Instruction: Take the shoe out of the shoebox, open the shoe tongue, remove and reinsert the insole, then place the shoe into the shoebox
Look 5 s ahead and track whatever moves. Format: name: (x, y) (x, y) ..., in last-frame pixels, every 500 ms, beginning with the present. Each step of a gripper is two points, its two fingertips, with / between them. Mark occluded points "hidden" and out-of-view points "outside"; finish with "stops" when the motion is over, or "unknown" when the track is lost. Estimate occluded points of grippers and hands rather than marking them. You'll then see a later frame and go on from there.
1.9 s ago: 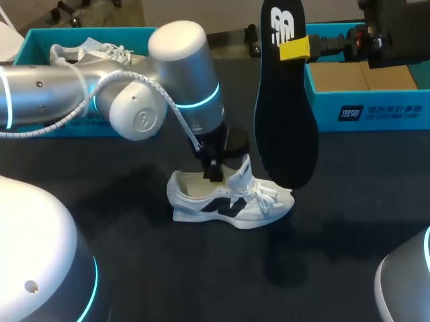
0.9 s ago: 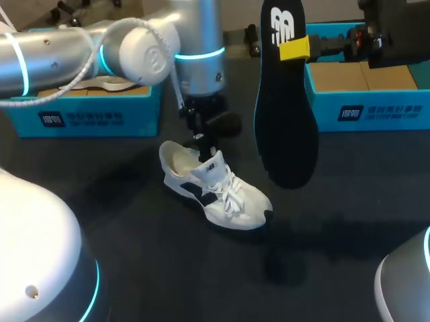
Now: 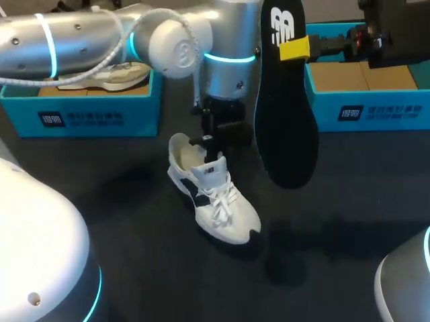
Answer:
white sneaker: (214, 193) (217, 183) (225, 189) (227, 191) stops
robot's left gripper: (215, 175)/(214, 176) (224, 168)/(223, 168) (233, 176)/(232, 176) (237, 184)/(232, 183) (258, 164)/(229, 162) (255, 134)/(219, 139) (247, 94)/(208, 105) (230, 75)/(191, 93) (229, 69)/(194, 94) (218, 37)/(190, 71) (217, 29)/(198, 68)

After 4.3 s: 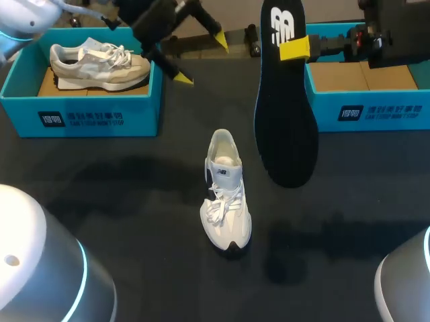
black and blue insole: (286, 94) (286, 91) (286, 88) (283, 83) (288, 79) (299, 75) (300, 67) (284, 61) (270, 61) (266, 61) (256, 64)
robot's left gripper: (224, 47)/(193, 78) (215, 31)/(192, 68) (217, 30)/(204, 70) (216, 20)/(213, 64) (220, 22)/(217, 65) (226, 32)/(226, 69) (236, 33)/(236, 70) (251, 40)/(250, 73) (261, 47)/(260, 64) (267, 61)/(267, 64) (252, 60)/(252, 62)
robot's right gripper: (280, 54)/(280, 54) (280, 54)/(280, 54) (288, 35)/(287, 35) (289, 34)/(289, 36) (288, 34)/(288, 35) (300, 34)/(300, 35) (301, 27)/(301, 29) (274, 21)/(275, 22) (262, 24)/(262, 26) (256, 27)/(256, 28) (268, 23)/(268, 53)

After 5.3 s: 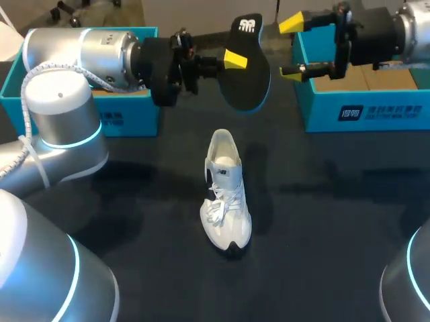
black and blue insole: (245, 66) (246, 66) (246, 66) (240, 68) (241, 68) (244, 67) (246, 63) (247, 62) (247, 64) (248, 71) (249, 78)
robot's left gripper: (246, 65)/(246, 68) (247, 65)/(247, 68) (247, 65)/(247, 68) (243, 66)/(243, 70) (242, 60)/(242, 63) (246, 62)/(246, 65) (248, 58)/(248, 60) (248, 56)/(248, 57) (249, 52)/(249, 52) (254, 49)/(255, 48) (255, 55)/(255, 53)
robot's right gripper: (281, 33)/(282, 70) (299, 38)/(298, 76) (306, 50)/(303, 86) (314, 50)/(309, 86) stops

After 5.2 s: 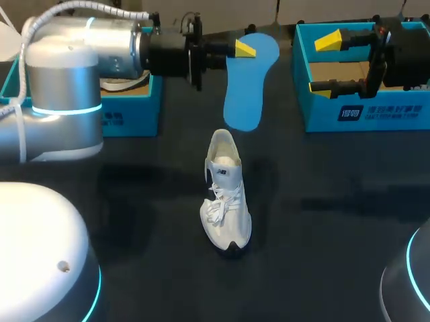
black and blue insole: (249, 81) (252, 85) (258, 81) (265, 77) (265, 78) (265, 78) (265, 78) stops
robot's left gripper: (255, 57)/(255, 54) (255, 62)/(255, 60) (260, 57)/(260, 54) (265, 53)/(265, 51) (265, 53)/(265, 51) (265, 53)/(265, 51) (266, 55)/(266, 53) (264, 52)/(264, 50) stops
robot's right gripper: (315, 50)/(310, 86) (307, 38)/(313, 74) (282, 25)/(305, 61) (272, 28)/(307, 59) (268, 32)/(306, 54) (253, 37)/(298, 50) (235, 40)/(283, 49) (226, 48)/(276, 53) (223, 48)/(274, 52) (225, 46)/(276, 53) (256, 48)/(306, 59)

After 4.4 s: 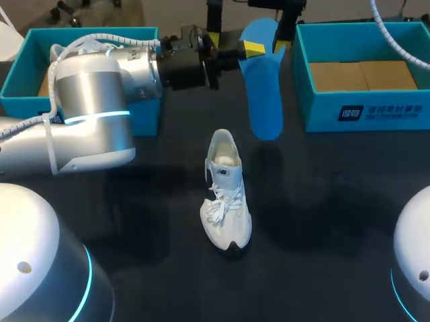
black and blue insole: (262, 77) (262, 77) (262, 77) (262, 77) (262, 77) (262, 77) (262, 76) (263, 74) (258, 67) (250, 58) (245, 50)
robot's left gripper: (264, 52)/(264, 50) (264, 52)/(264, 50) (264, 52)/(264, 50) (264, 52)/(264, 50) (264, 52)/(264, 50) (264, 52)/(264, 50) (264, 52)/(264, 50) (264, 52)/(264, 50) (261, 52)/(261, 51) (250, 48)/(250, 48) (247, 48)/(247, 49)
robot's right gripper: (221, 45)/(272, 51) (249, 45)/(299, 56) (282, 55)/(326, 69) (303, 66)/(336, 85) (319, 49)/(331, 79) (328, 55)/(330, 86) (326, 58)/(323, 90) (324, 54)/(322, 86) stops

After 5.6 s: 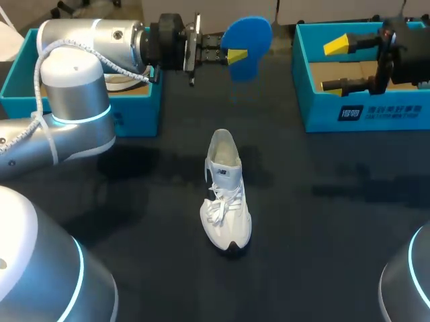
black and blue insole: (247, 47) (241, 52) (240, 55) (240, 60) (245, 60) (255, 57) (270, 51) (279, 49) (283, 47) (283, 53) (286, 52)
robot's left gripper: (247, 49)/(247, 51) (242, 52)/(242, 55) (241, 56)/(241, 58) (241, 62)/(241, 65) (247, 64)/(247, 66) (256, 59)/(256, 61) (272, 54)/(271, 56) (281, 51)/(281, 53) (284, 50)/(284, 52) (284, 46)/(283, 56) (264, 32)/(260, 65)
robot's right gripper: (324, 54)/(322, 86) (324, 53)/(322, 86) (324, 54)/(321, 86) (324, 53)/(321, 85) (312, 49)/(311, 81) (297, 54)/(297, 74) (289, 57)/(289, 70) (281, 60)/(281, 67) (279, 61)/(280, 66) (279, 64)/(279, 66) (290, 61)/(290, 62)

